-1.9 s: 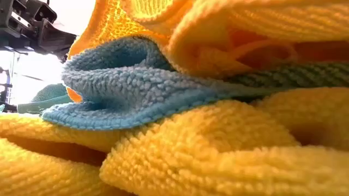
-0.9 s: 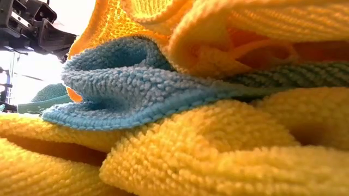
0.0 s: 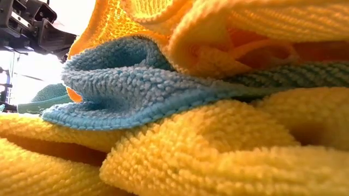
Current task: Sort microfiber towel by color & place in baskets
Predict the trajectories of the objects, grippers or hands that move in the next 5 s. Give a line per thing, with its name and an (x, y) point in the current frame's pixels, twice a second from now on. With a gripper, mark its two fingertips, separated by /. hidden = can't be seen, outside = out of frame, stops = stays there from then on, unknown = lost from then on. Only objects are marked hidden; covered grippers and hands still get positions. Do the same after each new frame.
robot's right gripper: (300, 47)/(300, 47) (300, 47)/(300, 47) (300, 47)/(300, 47) (300, 47)/(300, 47) (299, 47)/(299, 47) (280, 53)/(280, 53) (274, 35)/(274, 35) (291, 58)/(291, 58) (304, 78)/(312, 79) (301, 92)/(316, 91) (302, 106)/(316, 104)

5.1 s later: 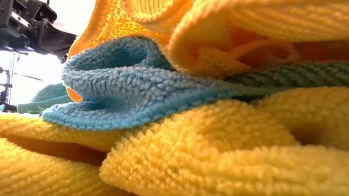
robot's left gripper: (85, 41)/(85, 41) (85, 41)/(85, 41) (85, 41)/(85, 41) (85, 41)/(85, 41) (85, 41)/(85, 41) (85, 41)/(85, 41) (85, 41)/(85, 41) (85, 41)/(85, 41) (87, 33)/(87, 33) (110, 30)/(110, 30) (102, 34)/(102, 34)
robot's right gripper: (303, 107)/(313, 105) (299, 84)/(299, 84) outside (206, 38)/(206, 38) (195, 89)/(195, 89) (194, 123)/(195, 123) (189, 106)/(196, 107) (208, 77)/(214, 77) (224, 53)/(225, 54) (257, 62)/(257, 62) (261, 62)/(261, 62)

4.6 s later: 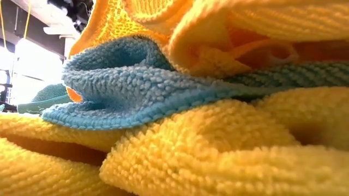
robot's left gripper: (115, 30)/(115, 30) (93, 35)/(93, 35) (71, 52)/(76, 52) (54, 82)/(64, 85) (70, 76)/(70, 76) (112, 18)/(112, 18) (106, 46)/(106, 46) (106, 84)/(106, 84) (98, 105)/(102, 106) (101, 99)/(108, 99) (103, 79)/(110, 79)
robot's right gripper: (259, 60)/(259, 60) (261, 62)/(261, 62) (265, 65)/(265, 65) (265, 65)/(265, 65) (258, 61)/(258, 61) (255, 70)/(255, 70) (255, 72)/(255, 72) (255, 73)/(255, 73) (256, 73)/(256, 73) (257, 75)/(257, 75) (260, 78)/(260, 78)

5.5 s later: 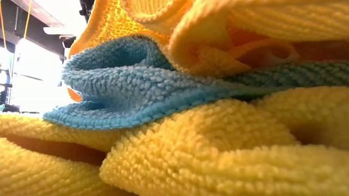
robot's left gripper: (106, 70)/(114, 68) (101, 60)/(108, 58) (93, 69)/(97, 67) (84, 65)/(86, 61) (86, 62)/(88, 58) (86, 62)/(88, 58) (86, 62)/(88, 58) (86, 62)/(88, 58) (87, 62)/(89, 58) (86, 59)/(90, 54) (88, 58)/(91, 53)
robot's right gripper: (260, 79)/(260, 79) (260, 77)/(260, 77) (248, 48)/(248, 48) (223, 52)/(223, 52) (215, 61)/(215, 61) (192, 63)/(197, 66) (177, 105)/(191, 110) (177, 92)/(178, 93) (165, 30)/(165, 30) (139, 31)/(139, 31) (123, 65)/(124, 66)

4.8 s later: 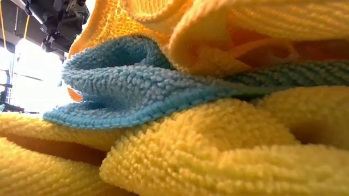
orange microfiber towel: (207, 36) (207, 36) (207, 36) (207, 36) (207, 36) (207, 36) (207, 36) (207, 36) (207, 36) (215, 33) (225, 30)
robot's left gripper: (88, 58)/(91, 53) (88, 58)/(91, 53) (88, 58)/(91, 53) (88, 58)/(91, 53) (88, 58)/(91, 53) (106, 44)/(110, 40) (113, 45)/(116, 45) (106, 68)/(112, 68) (103, 68)/(115, 67) (160, 32)/(172, 16) (172, 70)/(188, 47)
robot's right gripper: (126, 54)/(126, 54) (127, 71)/(131, 76) (152, 72)/(158, 78) (167, 63)/(167, 63) (173, 67)/(173, 67) (236, 70)/(236, 70) (264, 66)/(264, 66) (278, 73)/(278, 73) stops

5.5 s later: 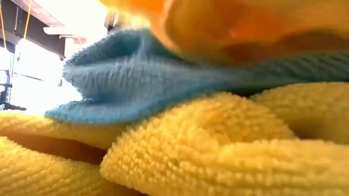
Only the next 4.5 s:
orange microfiber towel: (236, 26) (195, 18) (187, 34) hidden hidden hidden hidden hidden hidden hidden
robot's left gripper: outside outside (186, 28)/(186, 28) (204, 61)/(204, 61) (210, 90)/(210, 90) (210, 95)/(212, 93) (204, 78)/(208, 75) (197, 59)/(201, 55) (204, 52)/(210, 45) (169, 48)/(177, 41)
robot's right gripper: (280, 75)/(280, 75) (276, 74)/(276, 74) (266, 73)/(266, 73) (262, 71)/(262, 71) (261, 70)/(261, 70) (261, 70)/(261, 70) (262, 71)/(262, 71) (263, 72)/(263, 72) (279, 83)/(279, 83) (279, 84)/(279, 84)

